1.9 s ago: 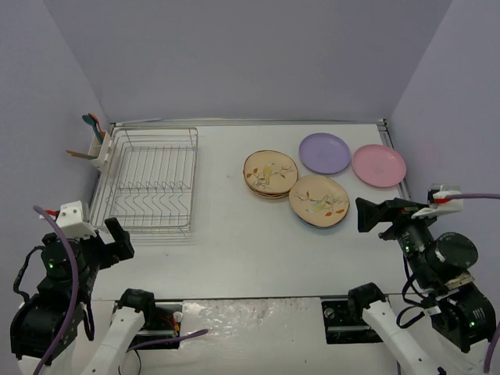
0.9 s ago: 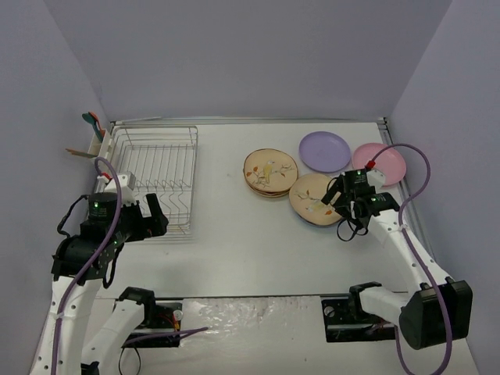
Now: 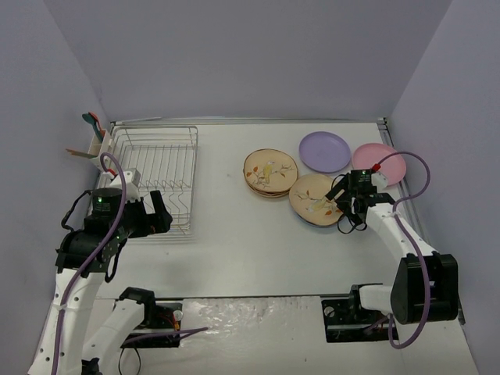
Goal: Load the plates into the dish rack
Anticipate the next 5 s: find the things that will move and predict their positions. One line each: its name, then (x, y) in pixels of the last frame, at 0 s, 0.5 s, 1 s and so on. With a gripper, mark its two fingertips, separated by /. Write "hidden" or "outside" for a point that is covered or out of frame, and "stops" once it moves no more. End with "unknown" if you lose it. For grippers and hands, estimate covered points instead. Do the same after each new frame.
beige bird-pattern plate: (319, 201) (319, 201) (319, 200) (317, 198) (316, 196) (314, 194) (312, 194) (304, 178) (276, 177) (270, 179) (269, 179)
robot's left gripper: (139, 222)/(171, 218) (139, 222)/(171, 218) (139, 222)/(171, 218) (140, 222)/(171, 218) (141, 222)/(172, 219) (145, 219)/(176, 215) (158, 206)/(186, 199) (177, 192)/(200, 183) (219, 183)/(241, 175) (235, 181)/(254, 175) (239, 183)/(255, 177)
robot's right gripper: (331, 199)/(348, 215) (330, 201)/(346, 216) (330, 203)/(344, 215) (328, 199)/(341, 212) (333, 200)/(340, 208) (334, 204)/(337, 207) (336, 199)/(337, 201) (330, 186)/(331, 188) (305, 176)/(306, 178) (298, 180)/(299, 181) (296, 181)/(296, 182)

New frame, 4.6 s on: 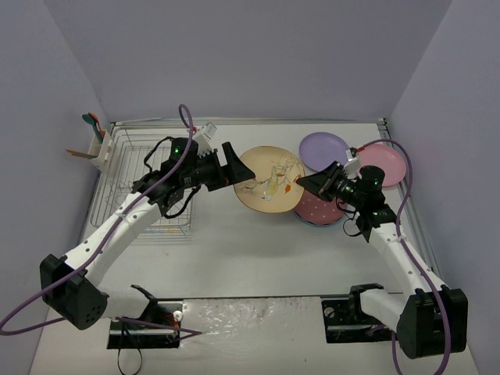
beige bird-pattern plate: (270, 179) (269, 179) (268, 179) (242, 178) (176, 171) (111, 164) (111, 172) (113, 180) (113, 186) stops
robot's left gripper: (236, 181)/(254, 175) (239, 183)/(255, 177) (245, 181)/(249, 180) (239, 187)/(242, 186) (154, 161)/(159, 161) (91, 156)/(97, 157) (83, 163)/(88, 164) (90, 170)/(95, 171) (94, 182)/(100, 183) (75, 179)/(106, 180) (79, 171)/(115, 159)
robot's right gripper: (297, 180)/(298, 181) (296, 181)/(296, 182) (295, 179)/(296, 180) (290, 174)/(301, 180) (292, 173)/(308, 178) (275, 187)/(292, 188) (272, 190)/(289, 190) (272, 190)/(290, 191) (273, 191)/(291, 191) (277, 188)/(298, 191) (281, 172)/(302, 181)

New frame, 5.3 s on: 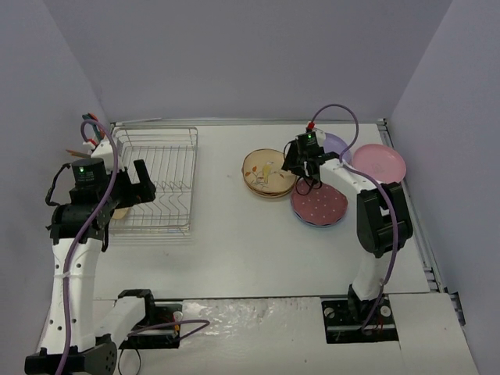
beige bird-pattern plate: (269, 170) (269, 170) (272, 170) (282, 173) (290, 177) (291, 177) (291, 177) (291, 175) (286, 170) (261, 167) (242, 168)
robot's left gripper: (120, 193)/(153, 187) (124, 207)/(157, 202) (127, 207)/(160, 203) (129, 207)/(161, 203) (130, 206)/(163, 203) (132, 206)/(164, 203) (134, 206)/(165, 203) (138, 207)/(169, 203) (154, 197)/(181, 190) (195, 174)/(218, 167) (213, 176)/(233, 168)
robot's right gripper: (286, 168)/(299, 172) (294, 175)/(297, 176) (297, 174)/(299, 175) (309, 174)/(311, 175) (318, 185)/(320, 186) (310, 179)/(320, 185) (302, 182)/(312, 189) (305, 182)/(308, 184) (307, 171)/(309, 173) (276, 167)/(278, 169) (261, 168)/(262, 170)

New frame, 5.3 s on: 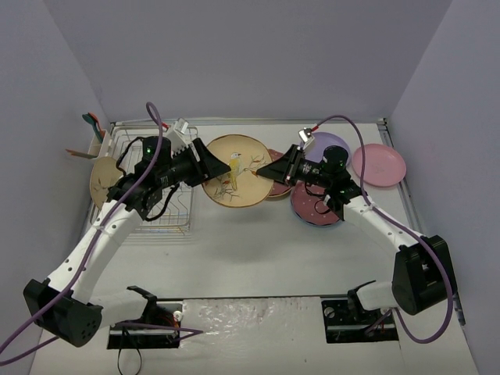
beige bird-pattern plate: (237, 171) (235, 171) (193, 176) (123, 169) (114, 179) (118, 184) stops
robot's left gripper: (219, 172)/(229, 168) (219, 172)/(223, 170) (174, 171)/(179, 171) (100, 162)/(107, 163) (96, 168)/(102, 169) (107, 178)/(112, 179) (96, 173)/(121, 175) (91, 165)/(126, 159) (126, 194)/(158, 190) (136, 199)/(167, 196) (138, 199)/(168, 196)
robot's right gripper: (258, 171)/(259, 172) (259, 171)/(261, 173) (264, 166)/(278, 167) (269, 169)/(286, 170) (274, 170)/(291, 170) (276, 170)/(293, 171) (281, 172)/(299, 175) (312, 179)/(336, 189) (338, 196)/(352, 205) (343, 205)/(349, 209) (345, 209)/(347, 210)

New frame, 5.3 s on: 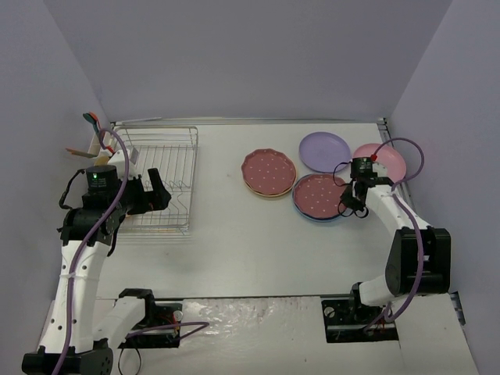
dark pink polka-dot plate: (321, 196) (323, 195) (326, 199) (327, 200) (323, 198) (320, 196) (318, 195) (315, 193) (312, 191) (311, 194) (311, 198)
blue plate: (320, 198) (320, 198) (320, 198) (320, 198) (320, 198) (320, 198) (318, 197) (315, 195) (311, 193) (309, 195) (308, 199)
robot's left gripper: (138, 199)/(169, 196) (139, 200)/(169, 196) (139, 200)/(169, 196) (139, 200)/(170, 196) (140, 200)/(170, 196) (141, 200)/(171, 196) (142, 200)/(172, 196) (142, 200)/(172, 196) (151, 200)/(179, 195) (190, 208)/(217, 203) (210, 213)/(236, 209)
robot's right gripper: (346, 204)/(348, 206) (347, 200)/(349, 201) (353, 209)/(355, 210) (351, 208)/(354, 211) (344, 204)/(360, 217) (342, 203)/(353, 211) (342, 203)/(348, 207) (344, 202)/(346, 203) (339, 201)/(341, 202) (328, 198)/(330, 199) (331, 208)/(333, 209)

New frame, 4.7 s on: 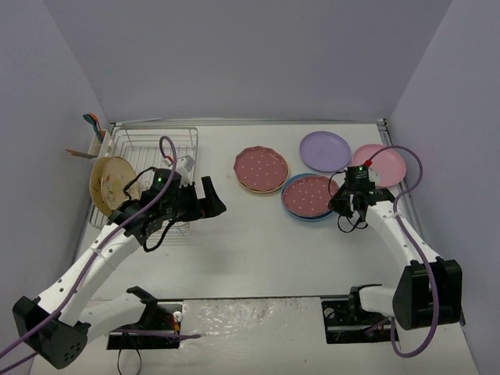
dark pink polka-dot plate: (311, 196) (311, 199) (311, 201) (308, 200) (306, 200) (306, 200) (305, 200) (303, 199) stops
blue plate: (308, 197) (308, 200) (308, 201) (307, 203) (306, 202) (305, 202) (304, 202) (303, 202) (300, 202) stops
robot's left gripper: (198, 211)/(225, 206) (230, 219)/(255, 214) (264, 219)/(286, 209) (279, 220)/(298, 207) (273, 220)/(293, 209) (243, 217)/(267, 211) (237, 216)/(262, 211) (238, 217)/(263, 213) (258, 217)/(281, 211) (262, 218)/(284, 211) (260, 223)/(282, 215)
robot's right gripper: (330, 206)/(331, 207) (331, 210)/(332, 211) (328, 213)/(330, 214) (322, 217)/(324, 218) (320, 213)/(326, 217) (325, 206)/(335, 210) (329, 208)/(334, 210) (331, 207)/(333, 208) (324, 206)/(325, 207) stops

